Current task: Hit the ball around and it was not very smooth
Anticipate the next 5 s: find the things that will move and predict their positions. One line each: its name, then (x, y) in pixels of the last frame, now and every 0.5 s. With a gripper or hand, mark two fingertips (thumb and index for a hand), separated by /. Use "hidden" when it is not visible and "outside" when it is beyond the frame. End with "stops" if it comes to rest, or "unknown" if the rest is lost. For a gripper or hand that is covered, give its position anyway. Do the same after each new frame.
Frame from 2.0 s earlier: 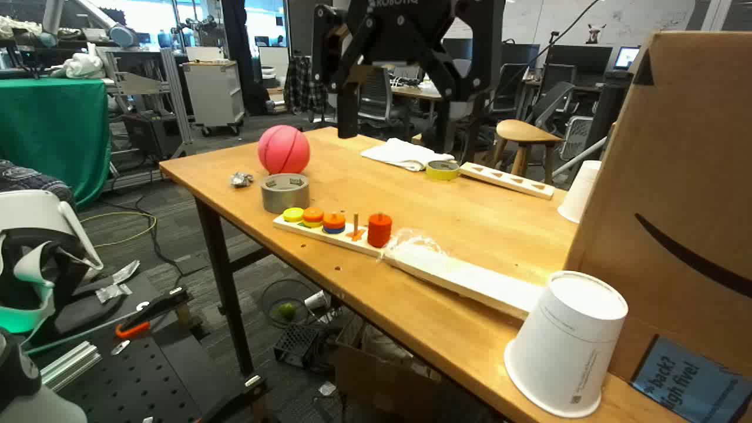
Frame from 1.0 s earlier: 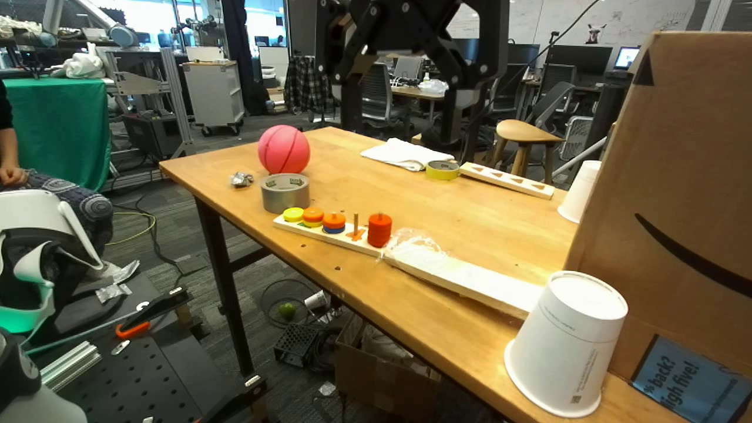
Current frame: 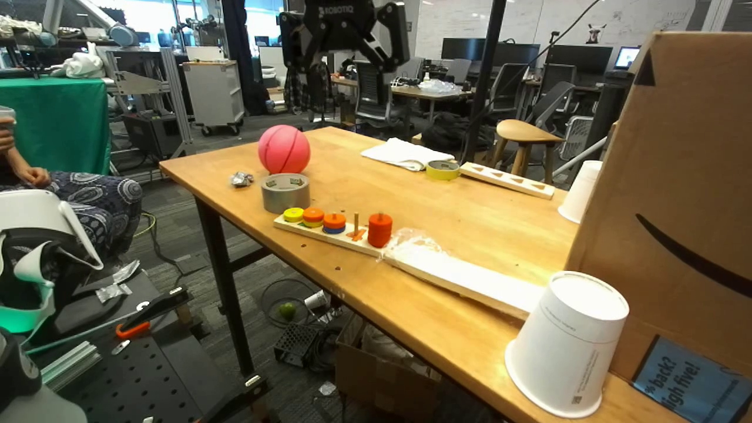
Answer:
pink mini basketball: (284, 152) (284, 152) (284, 152) (284, 152) (284, 152) (284, 152) (284, 152) (291, 153) (322, 156) (355, 155) (374, 147)
human hand on the left: (6, 118)/(14, 122) (62, 137)/(79, 141) (88, 139)/(105, 143) (109, 144)/(127, 147) (121, 156)/(137, 157) (104, 162)/(120, 170) (71, 177)/(91, 179) (35, 152)/(55, 156) outside outside (25, 141)/(43, 140)
gripper: (381, 105)/(320, 104) (301, 95)/(254, 90) (243, 102)/(199, 94) (218, 98)/(175, 91) (220, 106)/(180, 98) (236, 108)/(199, 104) (266, 115)/(236, 118) (278, 142)/(253, 146) (339, 115)/(311, 124) (402, 90)/(363, 105) (335, 116)/(293, 124)

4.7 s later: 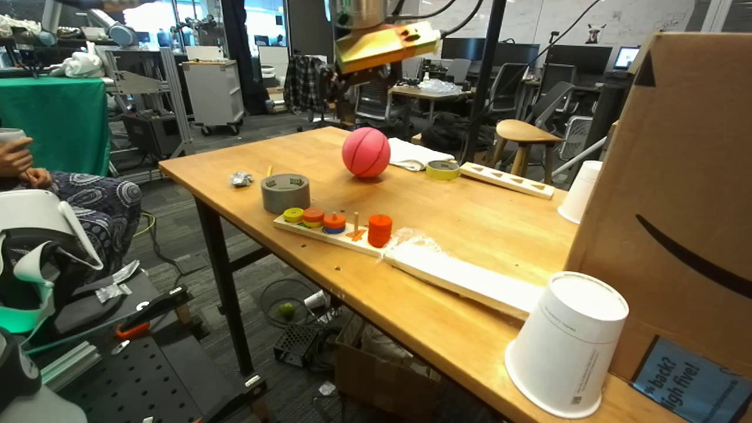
pink mini basketball: (365, 153) (381, 143) (363, 144) (359, 143) (368, 143) (374, 145) (378, 145) (378, 144) (383, 148) (402, 164) (369, 186)
human hand on the left: (14, 140)/(32, 140) (34, 142)/(53, 141) (54, 141)/(72, 139) (82, 144)/(99, 142) (122, 158)/(137, 156) (151, 175)/(166, 173) (150, 189)/(166, 190) (123, 205)/(142, 208) (103, 216)/(125, 221) outside outside
human hand on the right: (46, 175)/(51, 183) (46, 176)/(52, 183) (47, 177)/(52, 183) (48, 172)/(54, 177) (59, 167)/(65, 173) (68, 168)/(74, 175) outside outside (71, 169)/(78, 177) (63, 170)/(70, 176) (60, 169)/(66, 176)
gripper: (381, 105)/(339, 117) (307, 116)/(265, 122) (283, 113)/(241, 118) (273, 98)/(232, 104) (283, 88)/(247, 98) (314, 91)/(283, 100) (333, 97)/(306, 106) (368, 111)/(341, 120) (403, 132)/(374, 139) (502, 109)/(466, 126) (553, 69)/(505, 100)

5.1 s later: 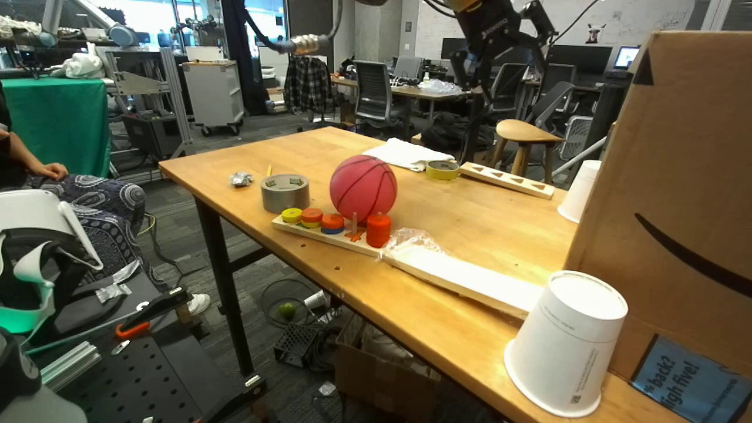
pink mini basketball: (363, 189) (381, 184) (368, 181) (354, 178) (348, 177) (378, 184) (412, 195) (415, 202) (385, 196) (367, 192) (361, 191)
human hand on the left: outside (6, 143)/(26, 145) (19, 153)/(40, 157) (34, 164)/(55, 171) (32, 174)/(53, 181) (19, 179)/(40, 184) outside (5, 152)/(23, 157) (9, 145)/(29, 155) (15, 146)/(35, 159) (22, 154)/(42, 167)
gripper: (541, 73)/(492, 103) (403, 123)/(357, 134) (331, 134)/(287, 136) (319, 144)/(275, 143) (309, 166)/(265, 160) (377, 156)/(331, 159) (496, 153)/(436, 165) (450, 141)/(399, 156) (395, 146)/(349, 157) (331, 151)/(286, 147) (296, 141)/(249, 131)

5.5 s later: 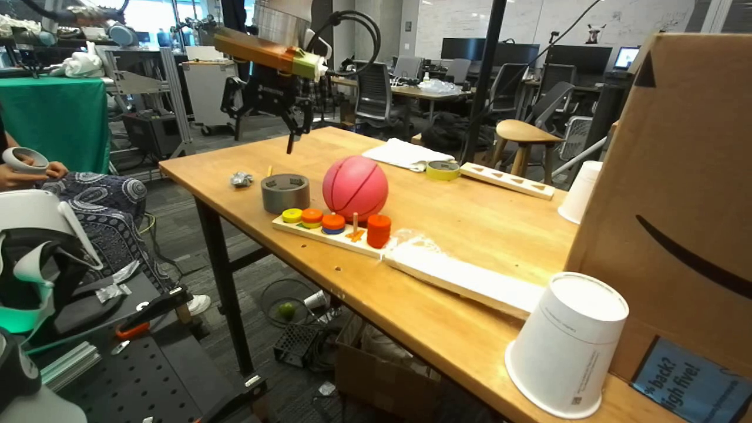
pink mini basketball: (355, 189) (373, 192) (391, 195) (406, 201) (420, 207) (416, 205) (416, 204) (416, 204) (416, 204) (448, 210) (518, 223)
human hand on the left: (28, 162)/(48, 176) outside outside outside (4, 142)/(21, 148) (6, 153)/(26, 165) (3, 170)/(15, 180) outside outside outside outside
gripper: (288, 153)/(241, 141) (294, 174)/(248, 161) (367, 168)/(320, 165) (450, 114)/(395, 129) (399, 134)/(349, 144) (347, 145)/(299, 143) (340, 160)/(292, 154) (345, 184)/(298, 174) (352, 197)/(306, 186) (378, 204)/(332, 197) (490, 144)/(434, 157)

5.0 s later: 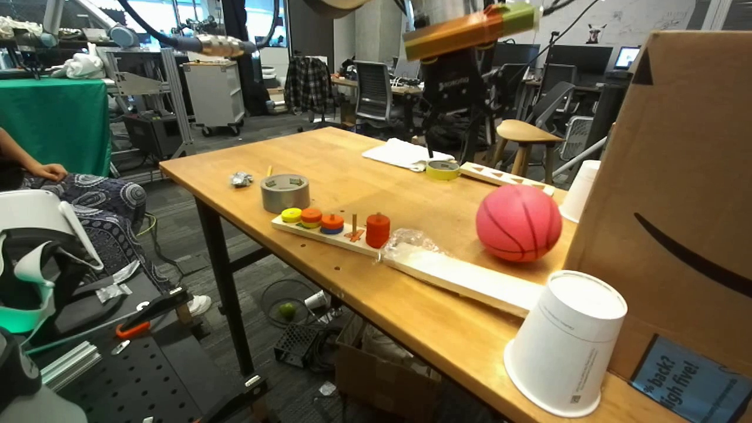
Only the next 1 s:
pink mini basketball: (518, 223) (511, 218) (528, 235)
gripper: (490, 144)/(434, 157) (468, 127)/(414, 147) (454, 138)/(401, 155)

